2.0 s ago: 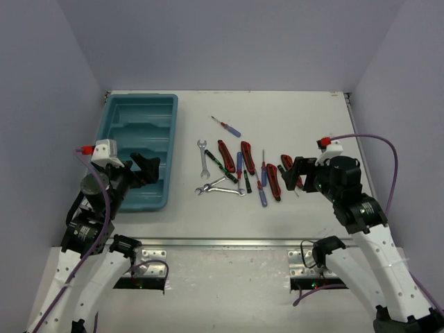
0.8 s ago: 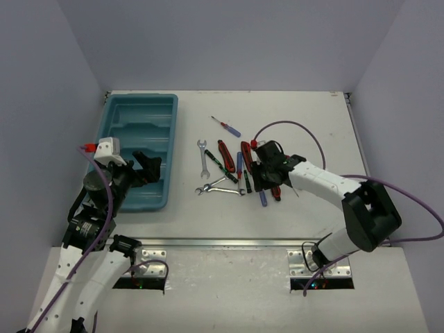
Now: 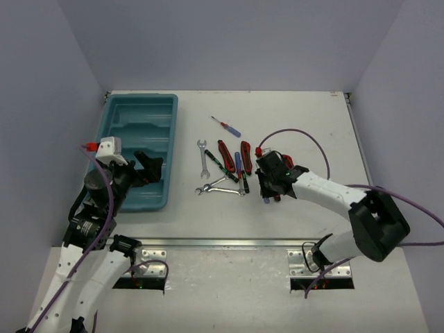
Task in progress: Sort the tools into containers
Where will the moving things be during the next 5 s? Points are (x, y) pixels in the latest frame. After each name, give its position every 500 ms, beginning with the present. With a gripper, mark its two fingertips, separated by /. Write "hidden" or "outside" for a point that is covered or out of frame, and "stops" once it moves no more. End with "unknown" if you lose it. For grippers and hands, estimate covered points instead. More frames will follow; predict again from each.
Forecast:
blue-handled screwdriver: (263, 187) (234, 181) (226, 177) (220, 176) (202, 151) (145, 119) (141, 112) (149, 117) stops
robot's left gripper: (136, 160)/(161, 158) (193, 160)/(203, 164) (216, 166)/(220, 170) (226, 163)/(226, 163) (203, 137)/(203, 137) (136, 110)/(137, 109) (123, 98)/(123, 98) (133, 103)/(140, 85) (134, 81)/(149, 63) (161, 138)/(180, 130) (159, 137)/(180, 131)
robot's right gripper: (263, 193)/(265, 192) (237, 190)/(238, 189) (227, 187)/(228, 185) (222, 188)/(222, 186) (234, 183)/(251, 173) (257, 181)/(280, 174) (249, 189)/(270, 180) (248, 187)/(270, 179) (251, 155)/(261, 155) (262, 173)/(267, 173) (259, 174)/(262, 174)

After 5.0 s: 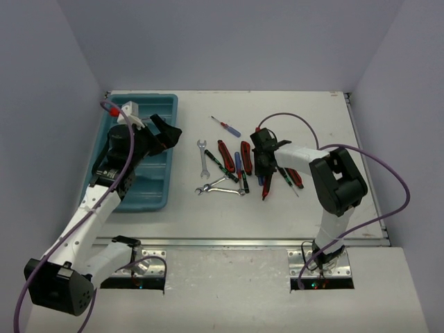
blue-handled screwdriver: (261, 169) (252, 165) (235, 155) (226, 152) (191, 129) (162, 120) (150, 116) stops
blue-handled screwdriver: (228, 128) (228, 128) (228, 128) (228, 128) (228, 128) (228, 128) (228, 128) (228, 128) (229, 129) (220, 127) (197, 145)
robot's left gripper: (159, 137)/(180, 131) (187, 141)/(203, 138) (223, 145)/(230, 149) (234, 144)/(234, 145) (161, 100)/(161, 100) (132, 103)/(137, 95) (119, 81)/(131, 59) (142, 126)/(159, 116) (160, 146)/(176, 139) (184, 138)/(194, 138) (189, 135)/(195, 136)
robot's right gripper: (259, 174)/(261, 174) (256, 171)/(258, 171) (233, 165)/(235, 164) (228, 166)/(230, 164) (253, 154)/(275, 152) (255, 164)/(278, 161) (244, 149)/(265, 145) (232, 137)/(244, 130) (231, 132)/(233, 131) (229, 123)/(231, 122) (200, 154)/(201, 152)

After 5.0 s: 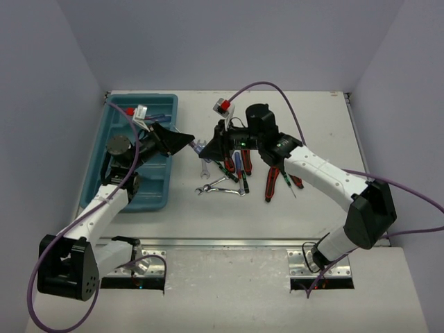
blue-handled screwdriver: (195, 146) (191, 137) (146, 103) (154, 116) stops
blue-handled screwdriver: (239, 169) (239, 169) (239, 169) (239, 169) (239, 169) (239, 169) (240, 169) (235, 156) (228, 155) (219, 163) (210, 157)
robot's left gripper: (191, 135)/(193, 136) (187, 126)/(188, 126) (135, 98)/(136, 97) (133, 105)/(140, 86) (142, 113)/(156, 99) (149, 148)/(169, 143) (154, 154)/(174, 149) (176, 154)/(189, 149) (191, 145)/(199, 141) (207, 140)/(210, 139) (208, 134)/(210, 133)
robot's right gripper: (199, 155)/(200, 153) (199, 157)/(213, 144) (234, 157)/(255, 148) (236, 166)/(257, 157) (235, 160)/(243, 159) (236, 164)/(242, 163) (237, 162)/(240, 162) (235, 149)/(238, 149) (214, 149)/(216, 148) (210, 154)/(211, 153) (206, 154)/(218, 145)

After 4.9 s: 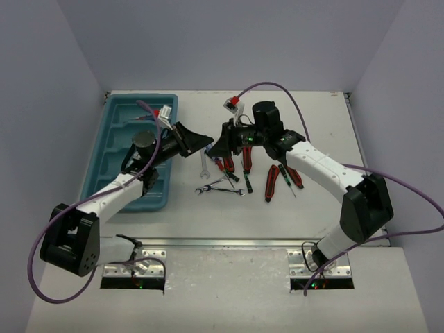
blue-handled screwdriver: (218, 162) (158, 119) (143, 116) (138, 117) stops
red and black utility knife: (247, 157) (247, 157) (247, 157) (247, 157) (247, 157) (249, 156) (251, 157) (232, 150) (210, 164) stops
robot's left gripper: (211, 139)/(213, 139) (142, 115)/(143, 112) (119, 102)/(122, 91) (117, 96)/(126, 76) (156, 135)/(176, 128) (149, 161)/(173, 160) (153, 163)/(177, 164) (164, 155)/(184, 152) (178, 139)/(191, 137) (198, 144)/(206, 143) (206, 142)/(207, 142)
robot's right gripper: (208, 153)/(212, 150) (244, 152)/(263, 150) (244, 157)/(264, 154) (245, 154)/(265, 154) (249, 152)/(269, 153) (244, 153)/(254, 152) (248, 153)/(254, 153) (230, 142)/(237, 140) (203, 166)/(208, 161) (197, 167)/(202, 162) (202, 164)/(207, 159)

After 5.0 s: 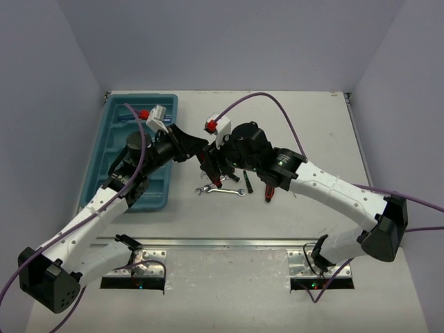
red and black utility knife: (207, 165) (152, 131) (136, 127) (144, 141) stops
red and black utility knife: hidden (226, 156) (226, 156) (226, 156) (226, 156) (227, 156) (230, 153) (220, 147) (207, 157) (199, 167) (183, 158)
robot's left gripper: (205, 141)/(207, 141) (134, 115)/(135, 114) (116, 119)/(118, 114) (109, 113)/(117, 91) (128, 135)/(143, 124) (142, 156)/(158, 147) (158, 158)/(174, 152) (175, 156)/(186, 154) (195, 155)/(203, 155) (194, 153)/(200, 152) (196, 145)/(197, 145)
robot's right gripper: (201, 165)/(209, 156) (235, 157)/(260, 144) (258, 164)/(284, 157) (248, 162)/(260, 159) (227, 156)/(238, 153) (223, 157)/(233, 154) (228, 153)/(233, 151) (222, 141)/(227, 138) (203, 160)/(208, 156) (196, 170)/(200, 166) (189, 172)/(202, 159)

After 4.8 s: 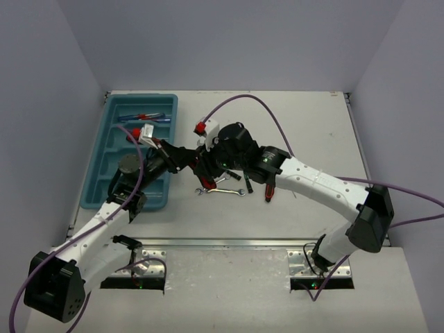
red and black utility knife: (198, 169) (160, 140) (133, 122) (141, 139) stops
red and black utility knife: (271, 183) (271, 183) (271, 183) (271, 183) (271, 183) (271, 183) (263, 180) (248, 173) (243, 174) (202, 153) (141, 130)
robot's left gripper: (198, 152)/(199, 151) (161, 117)/(162, 116) (119, 118)/(120, 116) (122, 132)/(128, 111) (119, 131)/(135, 118) (131, 160)/(150, 151) (150, 157)/(167, 152) (212, 161)/(229, 160) (235, 157)/(242, 156) (202, 138)/(204, 137) (119, 119)/(120, 116)
robot's right gripper: (195, 170)/(199, 165) (201, 171)/(221, 156) (238, 173)/(261, 161) (252, 170)/(276, 163) (271, 173)/(291, 172) (266, 183)/(276, 184) (265, 182)/(271, 181) (243, 171)/(248, 168) (238, 176)/(243, 173) (240, 171)/(263, 163) (270, 167)/(294, 166)

